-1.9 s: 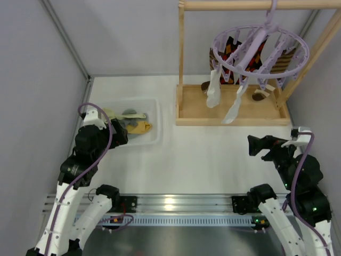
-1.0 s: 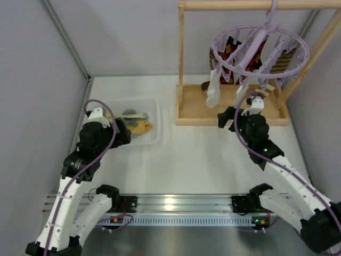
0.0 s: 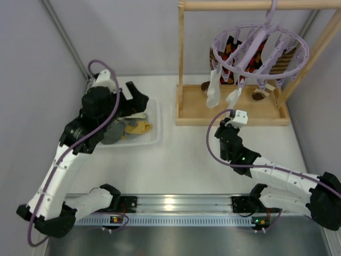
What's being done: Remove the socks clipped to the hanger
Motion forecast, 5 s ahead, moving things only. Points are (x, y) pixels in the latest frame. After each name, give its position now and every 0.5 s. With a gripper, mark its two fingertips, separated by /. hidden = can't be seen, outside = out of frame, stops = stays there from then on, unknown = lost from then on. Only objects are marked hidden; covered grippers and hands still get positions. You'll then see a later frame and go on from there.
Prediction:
white sock: (232, 105) (229, 104) (228, 106) (225, 110) (221, 112) (216, 136) (216, 140) (202, 139) (169, 118) (136, 119) (137, 122)
brown striped sock: (213, 72) hidden hidden hidden hidden hidden (220, 75) (216, 72) (213, 72) stops
brown striped sock: (275, 75) (275, 76) (277, 80) (277, 78) (275, 78) (278, 81) (276, 78) (277, 79) (276, 76) stops
red and black argyle sock: (251, 61) (255, 60) (259, 61) (257, 61) (257, 61) (259, 61) (258, 62) (256, 61) stops
robot's left gripper: (128, 102)/(148, 98) (204, 76)/(228, 85) (221, 77)/(242, 88) (222, 71)/(243, 81) (230, 71)/(237, 74) (230, 72)/(235, 75) (204, 77)/(225, 86) (140, 101)/(164, 102) (102, 133)/(125, 129) (93, 140)/(115, 134) (158, 132)/(175, 134)
robot's right gripper: (222, 120)/(223, 120) (214, 125)/(215, 125) (218, 125)/(218, 125) (217, 128)/(218, 128) (212, 128)/(213, 128) (211, 131)/(211, 131) (213, 134)/(214, 134) (200, 137)/(201, 137) (160, 109)/(160, 109) (137, 114)/(148, 107) (198, 118)/(215, 109)

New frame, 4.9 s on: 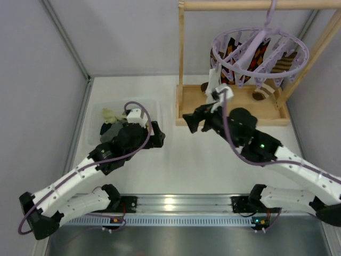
white sock: (213, 87) (214, 88) (213, 87) (220, 92) (230, 99) (231, 101) (230, 101) (230, 101) hidden hidden hidden
brown striped sock: (213, 72) (213, 72) (213, 72) (215, 77) (213, 89) (213, 92) (213, 92) (214, 93) (214, 92) (214, 93) (221, 98)
brown striped sock: (275, 76) (275, 76) (275, 77) (277, 73) (259, 63) hidden hidden (258, 56) (263, 54) (262, 56) (252, 66)
red and black argyle sock: (254, 61) (254, 61) (254, 61) (253, 60) (234, 56) (230, 57) (232, 61) (231, 62) (231, 65) stops
red and black argyle sock: (229, 61) (229, 61) (229, 61) (230, 63) (215, 66) (208, 66) (209, 66) (210, 66) (210, 65) (211, 66) (213, 72)
robot's left gripper: (146, 135)/(165, 135) (187, 109)/(202, 116) (210, 86)/(215, 89) (219, 101)/(219, 101) (228, 111)/(228, 111) (229, 113)/(229, 113) (229, 113)/(229, 113) (231, 114)/(231, 114) (231, 115)/(231, 115) (220, 122)/(220, 122) (144, 106)/(144, 106)
robot's right gripper: (184, 114)/(200, 106) (239, 135)/(255, 126) (239, 142)/(255, 132) (237, 130)/(255, 123) (262, 93)/(284, 94) (230, 75)/(252, 74) (228, 82)/(245, 82) (227, 82)/(242, 83) (234, 80)/(239, 80) (235, 80)/(240, 80) (257, 85)/(262, 86)

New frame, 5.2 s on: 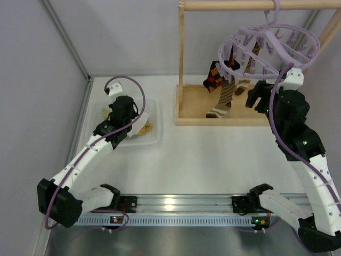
purple round clip hanger: (269, 50) (263, 50) (263, 50) (262, 52) (262, 53) (261, 53) (260, 53) (259, 53) (269, 52) (264, 47) (267, 46)
brown striped sock: (224, 100) (214, 95) (211, 92) (211, 85) (213, 79) (211, 75) (208, 76) (206, 82) (225, 108) (250, 123) (255, 123)
brown striped sock: (248, 70) (249, 68) (260, 69) (265, 71) (272, 73) (270, 73) (269, 73) (268, 74) (260, 72) (226, 67) (222, 69)
red and black argyle sock: (228, 67) (224, 67) (230, 65) (241, 62) (243, 62) (243, 62) (243, 62) (242, 63) (235, 67) (213, 96) (226, 101)
red and black argyle sock: (214, 76) (209, 76) (219, 72) (222, 70) (225, 67) (225, 67) (224, 67) (222, 67) (216, 74) (209, 66) (213, 88)
robot's left gripper: (129, 107)/(129, 107) (122, 124)/(136, 118) (159, 115)/(177, 115) (184, 107)/(200, 112) (199, 92)/(214, 98) (200, 87)/(214, 93) (208, 90)/(208, 90) (204, 106)/(204, 106) (223, 134)/(223, 134) (245, 141)/(245, 141) (249, 138)/(249, 138)
robot's right gripper: (250, 90)/(269, 93) (249, 109)/(273, 111) (250, 116)/(274, 118) (249, 121)/(272, 120) (239, 127)/(259, 121) (231, 131)/(249, 122) (229, 131)/(246, 121) (239, 128)/(258, 119) (247, 116)/(269, 109) (248, 94)/(272, 94) (253, 88)/(271, 89)

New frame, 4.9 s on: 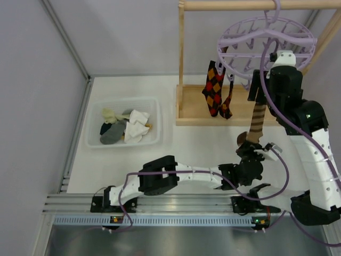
brown striped sock: (255, 123) (254, 123) (254, 123) (251, 127) (227, 140) (180, 115) (135, 111) (114, 115) stops
red and black argyle sock: (226, 101) (221, 100) (219, 99) (221, 98) (222, 98) (224, 99) (225, 100) (224, 99) (220, 98) stops
red and black argyle sock: (214, 89) (212, 80) (212, 82) (214, 79) (215, 80) (213, 87) (215, 86) (212, 84) (214, 82) stops
robot's left gripper: (249, 138)/(249, 139) (249, 138)/(249, 138) (247, 140)/(247, 140) (246, 143)/(246, 143) (233, 145)/(233, 145) (173, 109)/(173, 109) (123, 104)/(124, 104) (109, 117)/(126, 109) (158, 114)/(176, 113) (194, 109)/(209, 116) (209, 102)/(222, 110)
robot's right gripper: (253, 89)/(271, 90) (256, 89)/(274, 90) (256, 85)/(271, 86) (259, 84)/(265, 84) (260, 85)/(263, 85) (260, 90)/(273, 92) (262, 98)/(281, 102) (266, 107)/(286, 111) (265, 115)/(287, 119) (258, 117)/(280, 119) (253, 119)/(276, 119)

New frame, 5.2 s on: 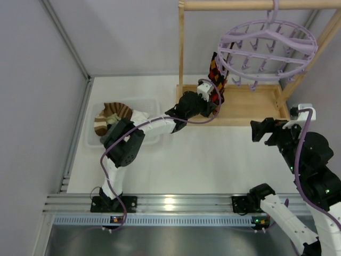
brown striped sock: (225, 69) (224, 73) (219, 71) (214, 70) (213, 71) (215, 70) (214, 71) (212, 74) (211, 77) (212, 75) (214, 73)
red and black argyle sock: (220, 96) (232, 107) (241, 110) (244, 118) (246, 118) (246, 117) (235, 116) (205, 113) (174, 111) (140, 109) (118, 114)
red and black argyle sock: (215, 78) (211, 81) (215, 87) (218, 93) (219, 94) (219, 94) (218, 94) (218, 94) (218, 95) (217, 94) (216, 93)
robot's left gripper: (216, 106)/(217, 106) (232, 119)/(232, 119) (243, 121)/(243, 121) (246, 125)/(246, 125) (247, 125)/(247, 125) (247, 125)/(247, 125) (247, 126)/(247, 126) (229, 133)/(229, 133) (173, 104)/(173, 104) (117, 98)/(117, 98) (105, 115)/(120, 109)
robot's right gripper: (253, 120)/(275, 119) (260, 118)/(283, 119) (268, 96)/(291, 96) (243, 89)/(262, 88) (241, 91)/(256, 90) (245, 86)/(258, 85) (247, 84)/(252, 84) (246, 84)/(256, 84) (243, 92)/(266, 93) (251, 100)/(277, 101) (253, 101)/(279, 103)

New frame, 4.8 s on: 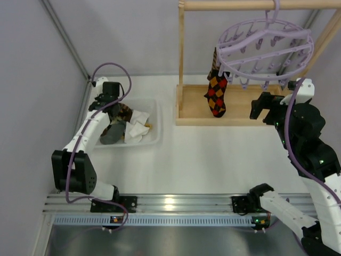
brown striped sock: (214, 73) (214, 71) (216, 72) hidden (218, 73) (218, 73) (219, 74) (217, 77) (212, 85) (223, 96) (219, 95)
red and black argyle sock: (117, 112) (120, 119) (119, 122) stops
red and black argyle sock: (216, 93) (215, 91) (215, 90) (215, 88) (215, 87) (215, 85) (214, 86) (218, 93) (236, 107) (250, 117) (251, 118)
robot's left gripper: (110, 109)/(110, 109) (108, 111)/(126, 103) (132, 104)/(151, 100) (189, 101)/(203, 108) (202, 92)/(215, 101) (203, 87)/(216, 95) (211, 90)/(211, 90) (210, 103)/(210, 103) (235, 122)/(235, 122) (247, 124)/(247, 124) (247, 124)/(247, 124)
robot's right gripper: (253, 101)/(279, 103) (253, 103)/(279, 105) (259, 107)/(285, 109) (252, 115)/(276, 115) (246, 122)/(268, 118) (241, 122)/(262, 117) (237, 121)/(258, 115) (244, 119)/(265, 113) (264, 106)/(290, 103) (254, 94)/(278, 95) (254, 91)/(274, 90)

